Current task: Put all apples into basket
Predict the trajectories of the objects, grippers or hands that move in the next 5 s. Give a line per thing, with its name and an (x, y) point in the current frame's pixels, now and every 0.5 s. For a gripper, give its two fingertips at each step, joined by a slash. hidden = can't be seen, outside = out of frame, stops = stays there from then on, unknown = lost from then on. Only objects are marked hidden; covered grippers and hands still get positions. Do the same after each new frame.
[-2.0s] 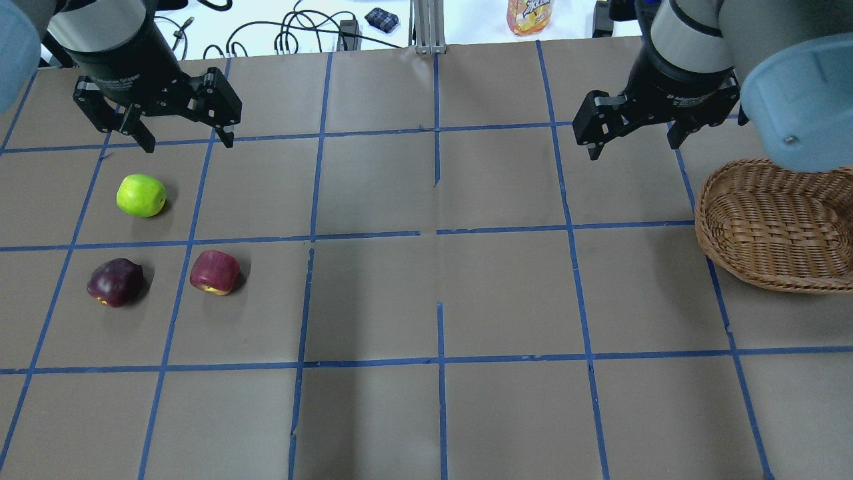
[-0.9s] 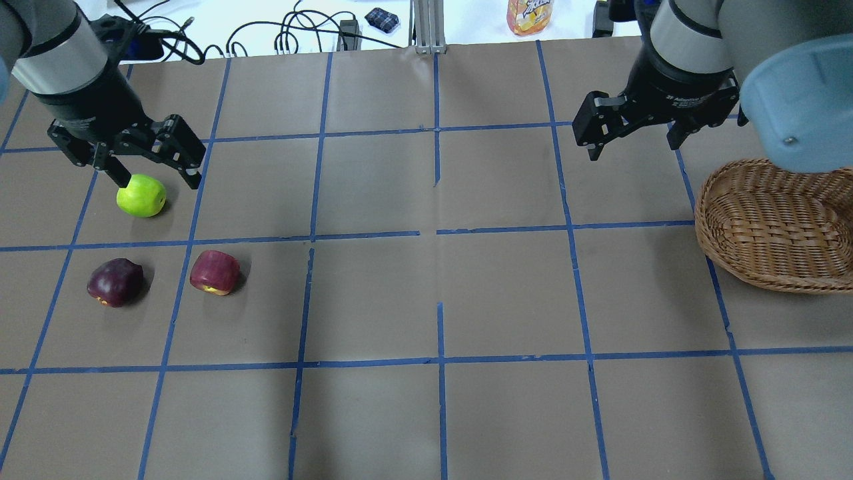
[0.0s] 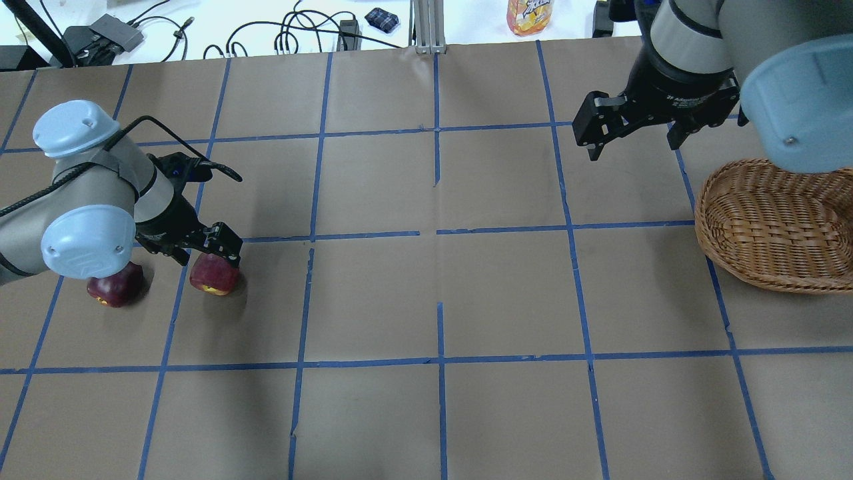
red apple: (215, 272) (215, 272) (206, 273) (258, 246) (321, 232) (385, 222) (441, 213) (447, 212) (451, 216) stops
robot's left gripper: (188, 261)/(235, 263) (181, 271)/(228, 274) (189, 274)/(228, 276) (231, 252)/(268, 244) (362, 246)/(401, 235) (411, 236)/(448, 224) (388, 214)/(433, 204) (267, 190)/(315, 185) (108, 224)/(158, 225) (75, 279)/(120, 277) (88, 292)/(130, 290)

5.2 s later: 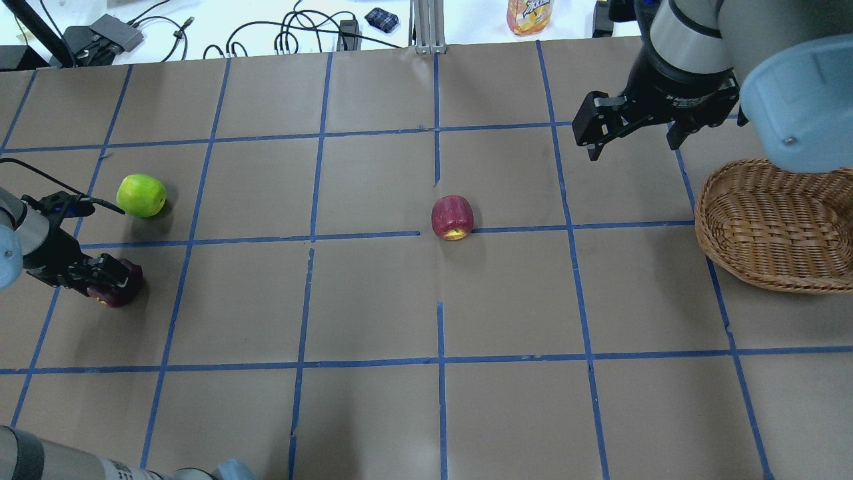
dark purple apple: (116, 283) (131, 256) (184, 236) (240, 216) (296, 196) (304, 197) (311, 199) (319, 200) stops
robot's left gripper: (91, 292)/(131, 290) (108, 268)/(144, 266) (203, 229)/(241, 222) (258, 204)/(297, 194) (277, 206)/(316, 195) (293, 208)/(332, 197) (300, 208)/(338, 197) stops
robot's right gripper: (594, 153)/(667, 144) (594, 153)/(667, 144) (593, 154)/(667, 144) (593, 154)/(666, 145) (593, 154)/(667, 144) (594, 153)/(667, 144) (531, 144)/(596, 147) (450, 169)/(503, 174) (438, 200)/(486, 200) (426, 216)/(473, 216) (433, 218)/(472, 218)

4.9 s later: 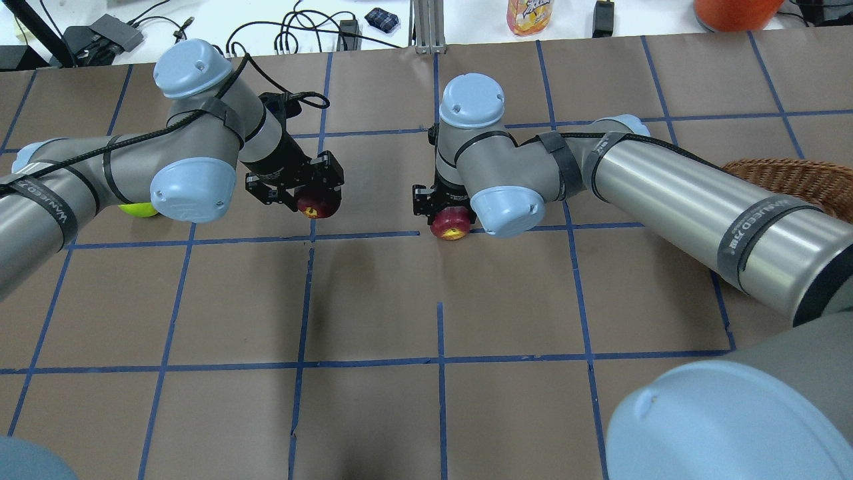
red apple: (450, 219) (536, 188) (694, 177) (786, 182) (810, 193) (834, 203) stops
dark purple apple: (317, 197) (356, 202) (405, 214) (427, 220) stops
robot's left gripper: (299, 207)/(338, 197) (328, 211)/(366, 200) (394, 226)/(432, 212) (409, 235)/(450, 220) (353, 171)/(399, 152) (180, 155)/(228, 141) (114, 189)/(157, 184) (101, 203)/(144, 204) (110, 201)/(152, 202) (119, 199)/(159, 199) (121, 198)/(160, 198)
robot's right gripper: (431, 219)/(472, 219) (488, 190)/(529, 191) (677, 168)/(723, 166) (816, 191)/outside (836, 200)/outside (801, 184)/outside (613, 173)/(669, 178) (461, 174)/(511, 187) (414, 191)/(460, 203) (408, 205)/(455, 211) (409, 218)/(453, 220)

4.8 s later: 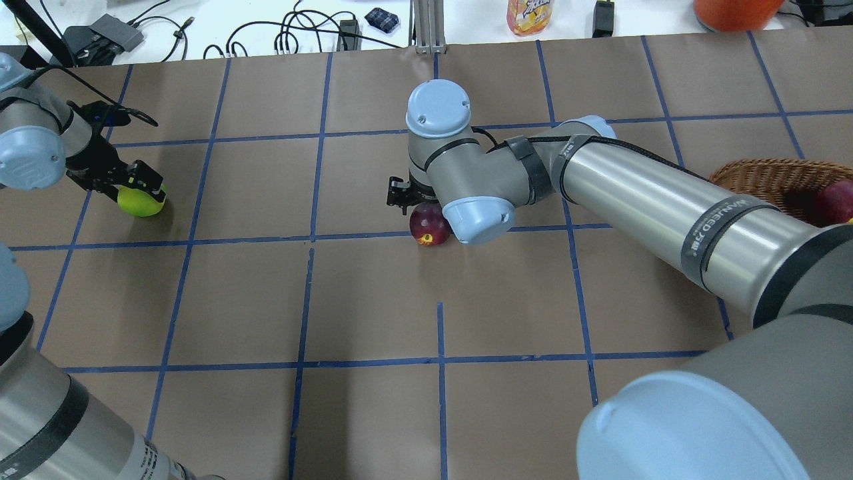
dark purple apple: (429, 223) (439, 218) (511, 192) (682, 194) (785, 201) (788, 203) (782, 203) stops
green apple: (141, 195) (153, 188) (210, 163) (320, 167) (414, 193) (435, 212) stops
robot's left gripper: (122, 199)/(161, 199) (130, 191)/(161, 191) (195, 164)/(226, 163) (310, 164)/(343, 154) (404, 200)/(439, 190) (416, 210)/(459, 197) (355, 172)/(403, 156) (230, 155)/(292, 148) (195, 162)/(264, 156) stops
robot's right gripper: (408, 214)/(454, 217) (413, 218)/(453, 219) (489, 182)/(532, 184) (661, 191)/(706, 188) (769, 200)/(809, 189) (768, 201)/(813, 187) (739, 195)/(784, 181) (580, 183)/(630, 179) (455, 192)/(503, 196) (423, 198)/(469, 200) (414, 207)/(458, 208)

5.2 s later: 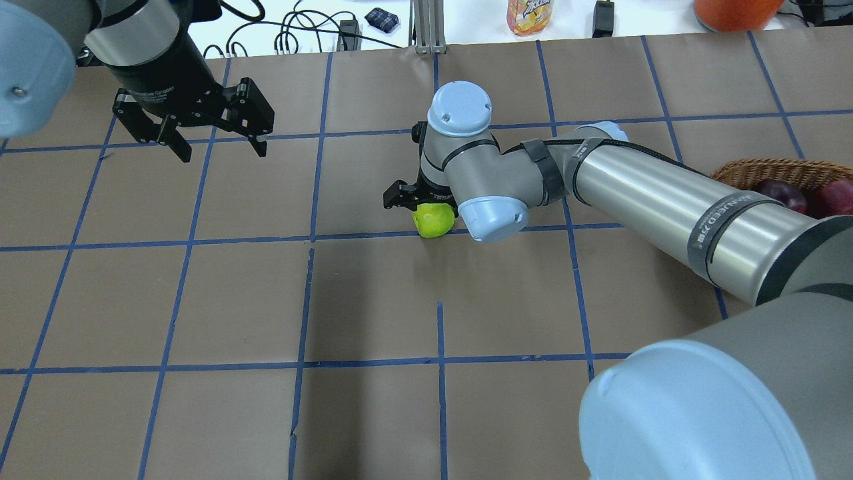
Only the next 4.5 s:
green apple: (433, 216) (432, 219) (436, 216) (522, 187) (655, 174) (761, 189) (748, 223) (737, 230) stops
robot's left gripper: (193, 157)/(262, 151) (187, 156)/(257, 151) (178, 150)/(249, 147) stops
robot's right gripper: (409, 213)/(454, 213) (407, 217)/(451, 216) (412, 214)/(453, 213) (478, 179)/(522, 179) (640, 166)/(689, 159) (740, 195)/(788, 182) (738, 211)/(790, 197) (754, 201)/(814, 189) (690, 179)/(765, 187) (614, 158)/(689, 170)

